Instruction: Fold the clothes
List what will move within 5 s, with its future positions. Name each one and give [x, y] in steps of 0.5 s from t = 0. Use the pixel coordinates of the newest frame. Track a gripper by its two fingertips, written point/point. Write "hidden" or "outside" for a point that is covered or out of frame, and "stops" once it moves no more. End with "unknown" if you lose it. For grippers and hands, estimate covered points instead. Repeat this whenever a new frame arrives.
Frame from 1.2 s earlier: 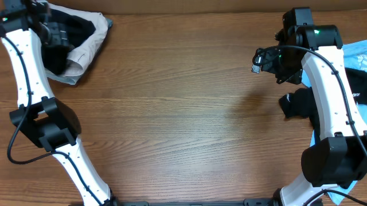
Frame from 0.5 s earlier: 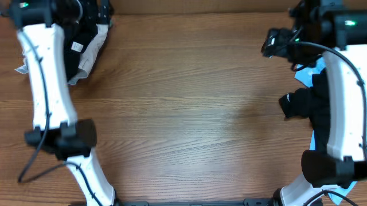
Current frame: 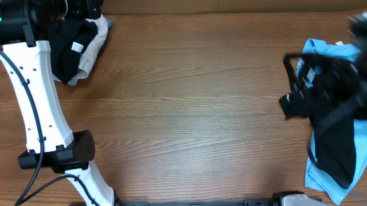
robot's left gripper: outside outside outside outside outside outside [74, 15]/[108, 18] [91, 105]/[125, 111] [105, 112]/[138, 121] [108, 116]/[139, 124] [109, 118]/[139, 125]
robot's right gripper: [287, 63]/[326, 67] [301, 96]/[342, 91] [284, 83]/[326, 74] [248, 119]/[277, 109] [249, 122]/[278, 114] stops

